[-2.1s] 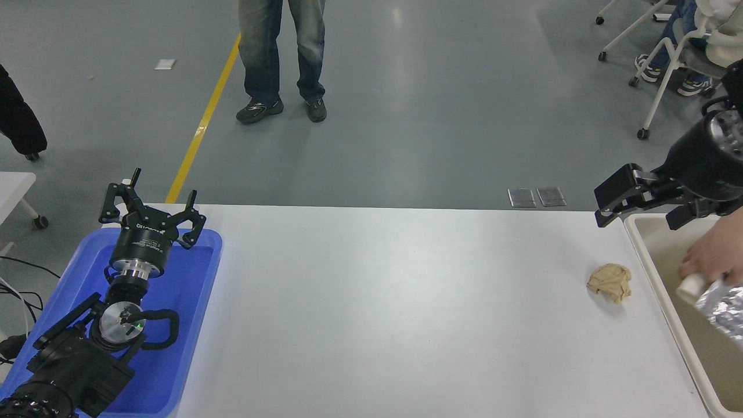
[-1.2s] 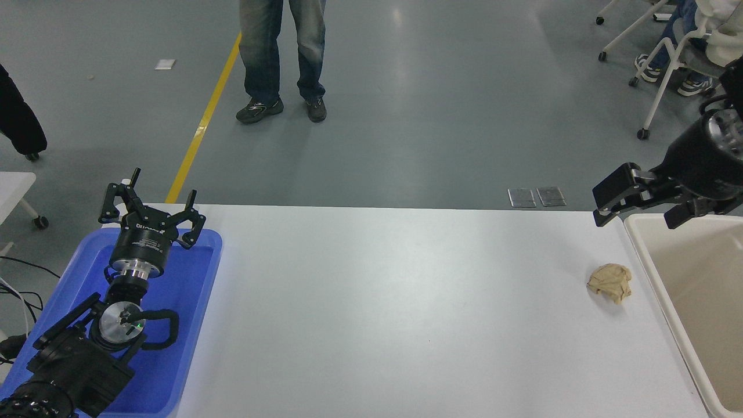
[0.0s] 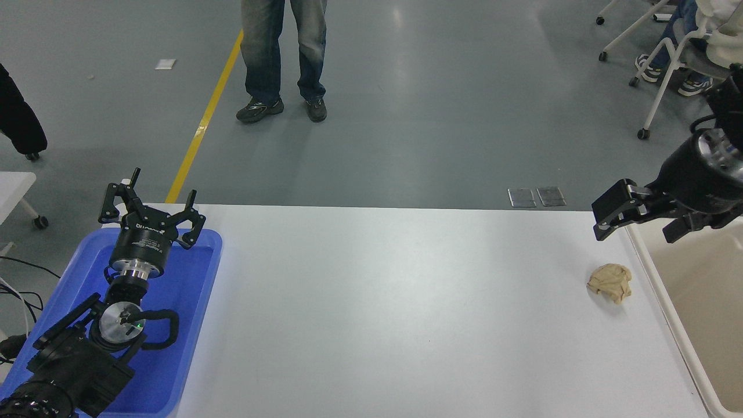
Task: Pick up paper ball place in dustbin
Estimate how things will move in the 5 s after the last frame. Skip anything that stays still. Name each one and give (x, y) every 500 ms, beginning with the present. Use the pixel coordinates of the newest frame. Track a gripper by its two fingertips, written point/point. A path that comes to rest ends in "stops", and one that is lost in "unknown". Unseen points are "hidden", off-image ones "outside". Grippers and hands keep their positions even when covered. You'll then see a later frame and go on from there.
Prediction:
crumpled brown paper ball: (611, 282) (611, 282) (611, 282) (611, 282) (611, 282) (611, 282) (611, 282) (611, 282) (615, 281) (639, 257) (679, 200)
robot's right gripper: (598, 230)/(663, 233) (605, 213)/(670, 218) (629, 183)/(690, 192) (637, 201)/(691, 214) (622, 232)/(668, 252) (603, 255)/(647, 275) (599, 262)/(642, 282) (614, 274)/(614, 274) (614, 277)/(614, 277) (647, 249)/(647, 249) (684, 186)/(684, 186)

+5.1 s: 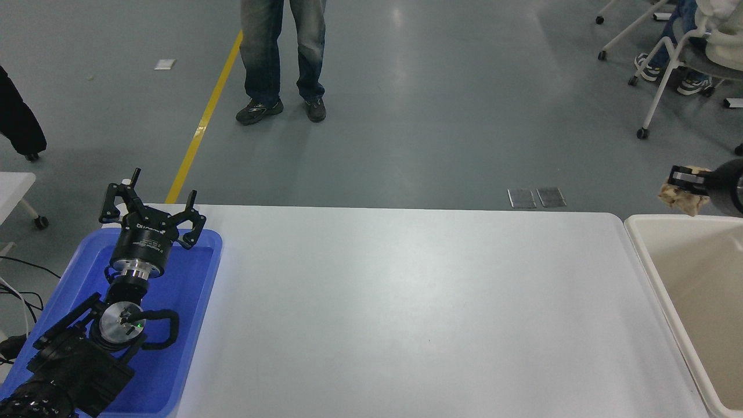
crumpled brown paper ball: (685, 190) (709, 158) (713, 156) hidden hidden hidden hidden hidden hidden hidden hidden
robot's right gripper: (691, 176)/(691, 176) (716, 143)/(716, 143) (742, 143)/(742, 143) outside outside outside (732, 286)/outside (708, 256)/outside (625, 187)/(637, 228) (620, 116)/(587, 154) (638, 147)/(594, 176)

